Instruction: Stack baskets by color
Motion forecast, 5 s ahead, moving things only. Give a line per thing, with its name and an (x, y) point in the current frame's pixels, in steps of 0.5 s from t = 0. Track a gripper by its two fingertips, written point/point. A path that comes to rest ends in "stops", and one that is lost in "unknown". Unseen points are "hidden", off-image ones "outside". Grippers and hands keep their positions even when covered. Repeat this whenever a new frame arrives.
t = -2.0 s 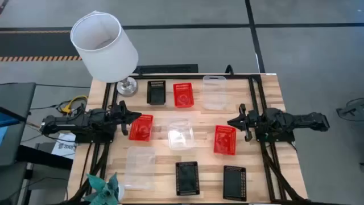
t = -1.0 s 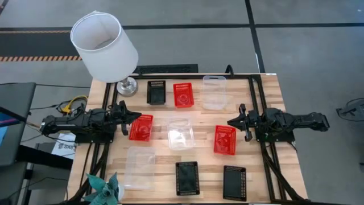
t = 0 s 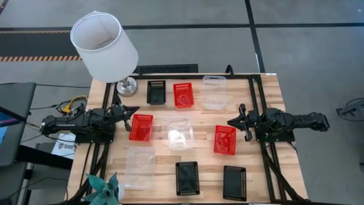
clear plastic basket: (180, 134) (180, 134) (180, 134) (180, 134) (180, 134) (180, 134) (180, 134) (181, 135) (181, 136) (181, 137) (195, 100)
robot's left gripper: (140, 108)/(140, 108) (141, 112)/(141, 112) (140, 109)/(140, 109) (135, 101)/(135, 102) (140, 95)/(138, 98) (138, 98)/(144, 101) (129, 101)/(135, 103) stops
robot's right gripper: (227, 124)/(227, 122) (227, 123)/(227, 121) (228, 118)/(228, 117) (236, 101)/(236, 100) (239, 84)/(240, 78) (228, 95)/(233, 93) (211, 123)/(216, 121) (192, 132)/(197, 130) (190, 134)/(195, 131) (192, 132)/(193, 132) (209, 101)/(209, 101)

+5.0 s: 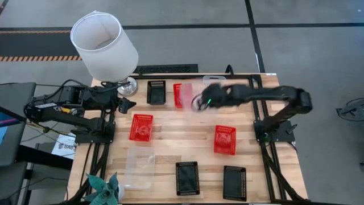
clear plastic basket: (195, 100) (213, 88) (217, 85) (216, 86) (215, 88) (215, 91) stops
red plastic basket: (225, 140) (225, 140) (225, 140) (225, 140) (225, 140) (225, 140) (225, 140) (224, 140) (223, 140) (222, 139) (216, 132)
robot's right gripper: (209, 101)/(209, 101) (226, 87)/(226, 87) (224, 90)/(224, 90) (225, 90)/(225, 90) (223, 92)/(224, 92) (223, 92)/(226, 92) (227, 86)/(235, 86) (235, 116)/(244, 115) (231, 139)/(241, 139) (231, 143)/(234, 143) (227, 139)/(227, 139)

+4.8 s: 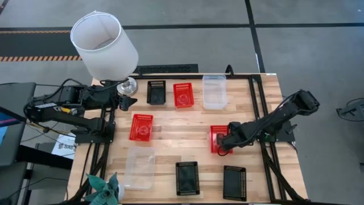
red plastic basket: (221, 139) (209, 121) (197, 102) (187, 91) (185, 91) (184, 91) (185, 91) (185, 92) stops
robot's right gripper: (230, 141)/(230, 141) (220, 134)/(220, 134) (203, 103)/(203, 103) (191, 91)/(191, 91) (192, 90)/(192, 90) (191, 92)/(191, 92) (191, 92)/(194, 92) (191, 91)/(196, 90) stops

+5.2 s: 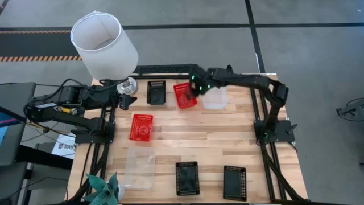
black plastic basket: (234, 183) (234, 183) (234, 183) (234, 183) (233, 183) (226, 170) (209, 132) (190, 114) (173, 102) (155, 91) (156, 91)
robot's right gripper: (191, 95)/(194, 93) (229, 140)/(234, 137) (250, 177)/(260, 174) (241, 183)/(251, 181) (238, 182)/(246, 181) (235, 170)/(236, 170) (220, 129)/(220, 129) (189, 91)/(189, 91) (170, 84)/(170, 84) (161, 87)/(161, 87) (163, 87)/(165, 87)

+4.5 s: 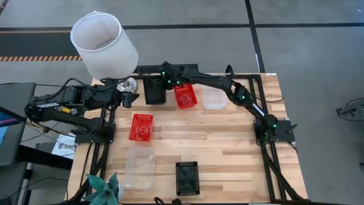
red plastic basket: (141, 128) (141, 128) (141, 128) (141, 128) (141, 128) (141, 128) (149, 129) (168, 132) (187, 135) (191, 136) (190, 137)
robot's left gripper: (132, 93)/(139, 95) (132, 93)/(139, 94) (132, 92)/(139, 94) (131, 95)/(138, 98) (127, 109)/(135, 112) (126, 120)/(134, 122) (146, 126)/(153, 126) (174, 135)/(179, 135) (183, 128)/(186, 128) (164, 114)/(167, 114) (153, 109)/(157, 109)
robot's right gripper: (161, 87)/(161, 87) (163, 87)/(165, 87) (162, 85)/(167, 85) (175, 81)/(180, 80) (203, 100)/(208, 96) (219, 127)/(225, 123) (219, 130)/(225, 127) (206, 124)/(212, 122) (212, 140)/(217, 140) (202, 139)/(209, 140) (195, 136)/(202, 137)

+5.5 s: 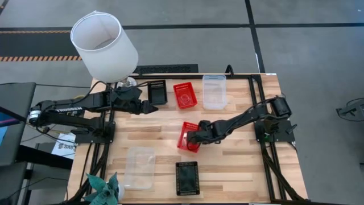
red plastic basket: (190, 137) (189, 119) (186, 97) (185, 92) stops
robot's left gripper: (153, 109)/(158, 109) (153, 109)/(158, 109) (153, 107)/(158, 107) (153, 106)/(158, 106) (153, 106)/(158, 105) (153, 106)/(158, 105) (152, 110)/(157, 111) (150, 117)/(155, 118) (147, 119)/(152, 122) (145, 120)/(149, 124) (143, 120)/(148, 124)
robot's right gripper: (196, 140)/(199, 140) (195, 129)/(195, 129) (193, 90)/(193, 90) (191, 89)/(191, 89) (189, 90)/(191, 89) (190, 86)/(194, 84) (197, 82)/(202, 79) (207, 124)/(212, 119) (201, 166)/(209, 161) (194, 181)/(202, 178) (191, 177)/(192, 177)

